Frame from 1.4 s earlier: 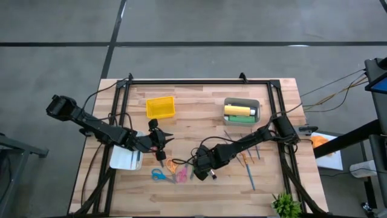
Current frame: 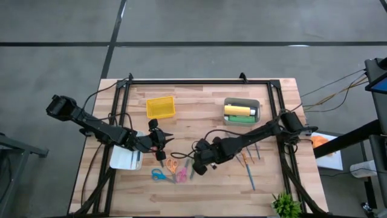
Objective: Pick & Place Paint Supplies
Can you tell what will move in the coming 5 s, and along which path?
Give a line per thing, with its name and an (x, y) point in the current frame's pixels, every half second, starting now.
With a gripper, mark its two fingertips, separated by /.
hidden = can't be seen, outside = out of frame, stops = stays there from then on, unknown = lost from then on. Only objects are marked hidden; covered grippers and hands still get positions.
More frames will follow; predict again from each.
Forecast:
black paintbrush with silver ferrule: (209, 159) (199, 154) (189, 150) (180, 146) stops
robot's right gripper: (201, 156)/(203, 154) (182, 146)/(183, 145) (180, 142)/(181, 141) (177, 141)/(179, 140) (178, 142)/(179, 141) (178, 142)/(179, 141) (177, 142)/(180, 141) (177, 141)/(179, 138) (183, 141)/(185, 137) (194, 145)/(196, 140) (211, 144)/(212, 138)

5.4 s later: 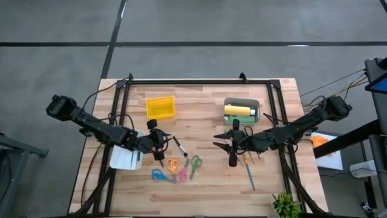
black paintbrush with silver ferrule: (180, 147) (180, 147) (180, 147) (180, 147) (180, 147) (180, 147) (180, 147) (182, 147) (182, 146) (178, 144) (160, 142)
robot's left gripper: (171, 135)/(172, 138) (169, 136)/(169, 139) (169, 137)/(170, 139) (173, 136)/(175, 136) (176, 138)/(179, 137) (176, 144)/(179, 142) (177, 144)/(179, 142) (178, 143)/(179, 142) (178, 143)/(179, 142) (177, 139)/(178, 138) (160, 135)/(161, 135)

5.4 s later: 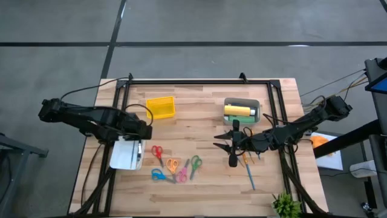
black paintbrush with silver ferrule: (140, 145) (129, 151) (131, 152) (134, 152) stops
robot's left gripper: (139, 138)/(140, 138) (130, 143)/(131, 143) (133, 144)/(134, 145) (136, 146)/(138, 146) (136, 147)/(138, 147) (137, 147)/(138, 147) (136, 147)/(140, 147) (137, 147)/(140, 147) (164, 129)/(167, 131) (186, 131)/(187, 135) (185, 132)/(186, 136)

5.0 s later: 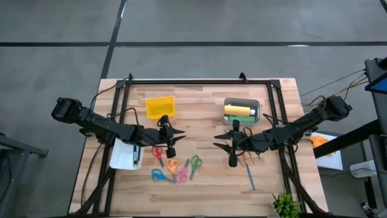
robot's right gripper: (213, 143)/(214, 138) (213, 143)/(214, 138) (213, 143)/(214, 138) (213, 143)/(214, 139) (232, 145)/(235, 142) (234, 150)/(237, 147) (233, 158)/(236, 155) (233, 156)/(236, 153) (234, 156)/(236, 152) stops

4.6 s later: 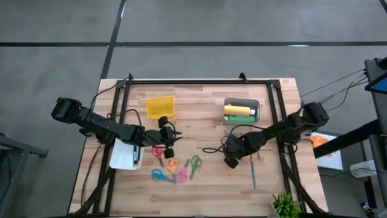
thin gray-blue paintbrush: (236, 151) (236, 151) (225, 147) (205, 144) (192, 142) (186, 142) (188, 144) stops
robot's right gripper: (235, 153)/(236, 153) (235, 154)/(235, 153) (220, 152)/(220, 152) (199, 145)/(199, 145) (187, 141)/(187, 141) (186, 145)/(186, 145) (190, 141)/(190, 141) (191, 143)/(191, 143) (190, 142)/(190, 142) (188, 143)/(191, 142) (189, 142)/(193, 140)

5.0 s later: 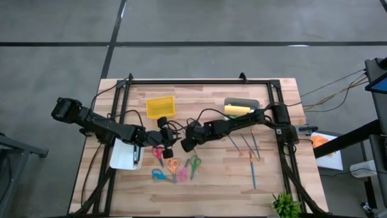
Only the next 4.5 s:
robot's left gripper: (180, 134)/(181, 138) (180, 134)/(181, 138) (180, 134)/(181, 138) (178, 135)/(178, 138) (177, 136)/(178, 139) (181, 139)/(182, 140) (186, 135)/(189, 136) (188, 137)/(191, 137) (187, 139)/(190, 138) (184, 141)/(187, 139)
robot's right gripper: (189, 142)/(193, 140) (197, 141)/(200, 139) (212, 137)/(216, 135) stops

